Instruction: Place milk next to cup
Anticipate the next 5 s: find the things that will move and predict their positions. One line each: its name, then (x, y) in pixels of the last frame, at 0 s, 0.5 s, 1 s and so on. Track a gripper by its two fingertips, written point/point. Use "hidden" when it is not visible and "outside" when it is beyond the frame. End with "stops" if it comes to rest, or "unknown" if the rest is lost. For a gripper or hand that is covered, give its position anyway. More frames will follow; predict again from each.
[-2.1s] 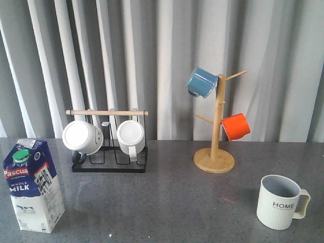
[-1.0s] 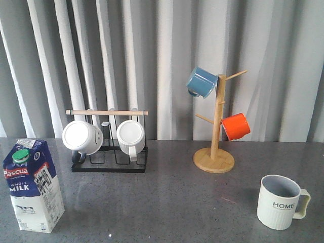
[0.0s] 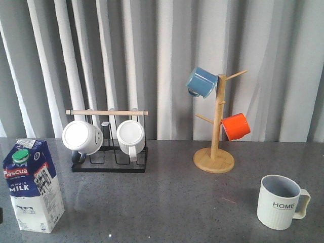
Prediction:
white HOME mug: (281, 202) (281, 202) (281, 202) (281, 202) (281, 202) (281, 202) (272, 199) (239, 188) (204, 207) (190, 213) (189, 213)
robot's left gripper: outside outside/(6, 165) outside/(3, 165) stops
robot's right gripper: outside outside outside (316, 210)/outside (322, 219)/outside (312, 212)/outside (301, 200)/(306, 200) (267, 180)/(268, 180) (224, 203)/(225, 203) (208, 207)/(212, 206) (217, 217)/(229, 215)

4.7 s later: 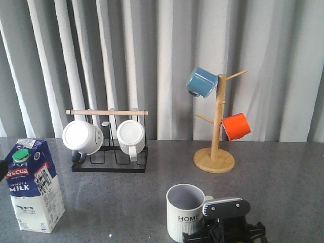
blue and white milk carton: (34, 186) (34, 186) (34, 186) (34, 186) (34, 186) (34, 186) (34, 186) (33, 185) (27, 177) (21, 169) (85, 171)
robot's left gripper: outside/(0, 165) outside/(0, 165) outside/(0, 165) outside/(0, 165) outside outside/(20, 131) outside/(29, 148) (5, 165)/(39, 163) (8, 168)/(25, 165) outside/(18, 153) (60, 145)/(79, 143)
robot's right gripper: (207, 214)/(217, 213) (228, 208)/(240, 205) outside outside stops

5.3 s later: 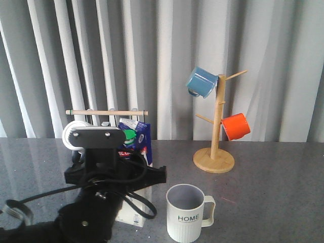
blue and white milk carton: (133, 173) (135, 189) (138, 191) stops
robot's left gripper: (120, 153)/(137, 153) (120, 173)/(136, 168) (127, 176)/(144, 174) (127, 177)/(143, 174) (120, 189)/(153, 184) (118, 127)/(136, 123) (115, 100)/(115, 100) (181, 184)/(181, 184) (10, 227)/(10, 227) outside outside

